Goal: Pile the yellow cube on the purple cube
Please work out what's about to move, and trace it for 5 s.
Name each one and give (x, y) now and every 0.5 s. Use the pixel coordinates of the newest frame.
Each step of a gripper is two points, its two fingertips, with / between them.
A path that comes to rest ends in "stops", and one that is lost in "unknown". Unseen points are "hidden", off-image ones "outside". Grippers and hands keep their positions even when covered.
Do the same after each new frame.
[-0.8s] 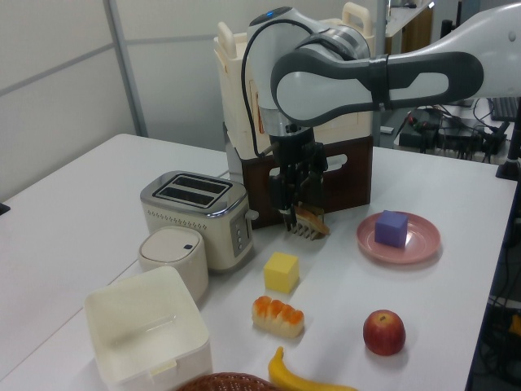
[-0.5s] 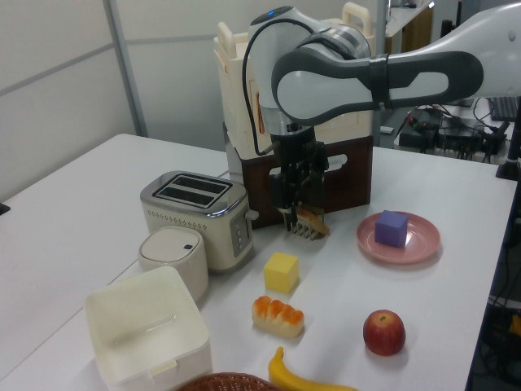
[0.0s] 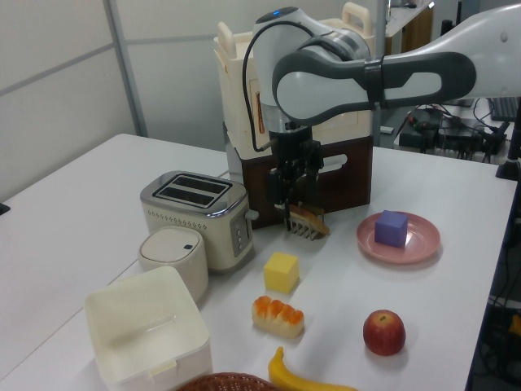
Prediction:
yellow cube: (282, 272) (282, 272) (281, 273) (278, 276) (279, 273) (281, 275) (284, 268) (296, 242) (343, 197) (383, 199) (389, 205)
gripper: (311, 193)/(286, 216) (296, 214)/(273, 236) (286, 249)/(265, 271) (284, 266)/(268, 285) (284, 252)/(266, 276) (284, 247)/(267, 274) (294, 259)/(278, 286) (301, 236)/(289, 253) (354, 190)/(343, 206) (395, 192)/(386, 205) (399, 200)/(389, 214)

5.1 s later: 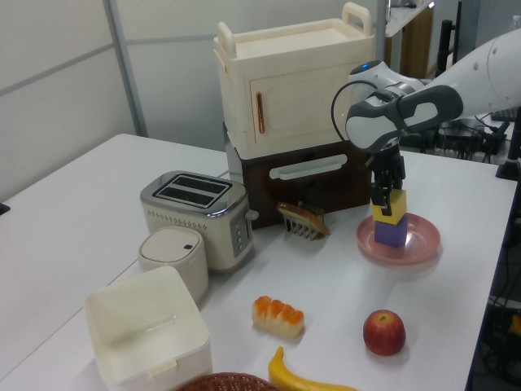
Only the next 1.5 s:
gripper: (399, 199)/(389, 214) (408, 181)/(395, 200) (366, 174)/(348, 193) (325, 174)/(305, 197)

